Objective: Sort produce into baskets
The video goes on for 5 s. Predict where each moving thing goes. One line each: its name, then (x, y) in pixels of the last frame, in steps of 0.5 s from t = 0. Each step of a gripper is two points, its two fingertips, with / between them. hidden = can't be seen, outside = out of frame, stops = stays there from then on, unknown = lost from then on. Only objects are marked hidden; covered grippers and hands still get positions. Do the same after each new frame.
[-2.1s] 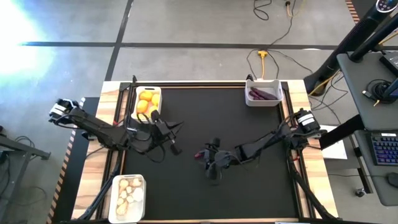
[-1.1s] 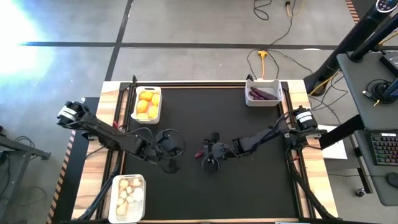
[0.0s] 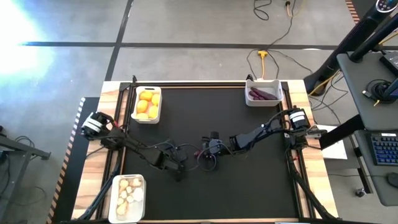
small purple sweet potato: (201, 154) (234, 117) (254, 94) hidden hidden hidden (252, 98) stops
left gripper: (185, 164)/(185, 162) (187, 165)/(187, 163) (184, 163)/(184, 161) (175, 159)/(175, 158) (165, 155)/(165, 154) (160, 150)/(160, 148) (158, 144)/(158, 143) (156, 143)/(156, 142) (158, 144)/(158, 142) stops
right gripper: (203, 151)/(205, 157) (233, 117)/(236, 116) (252, 97)/(256, 92) (251, 97)/(255, 92) (251, 98)/(255, 92) (244, 106)/(247, 101) (237, 123)/(237, 120) (245, 132)/(245, 131) (251, 130)/(251, 129) stops

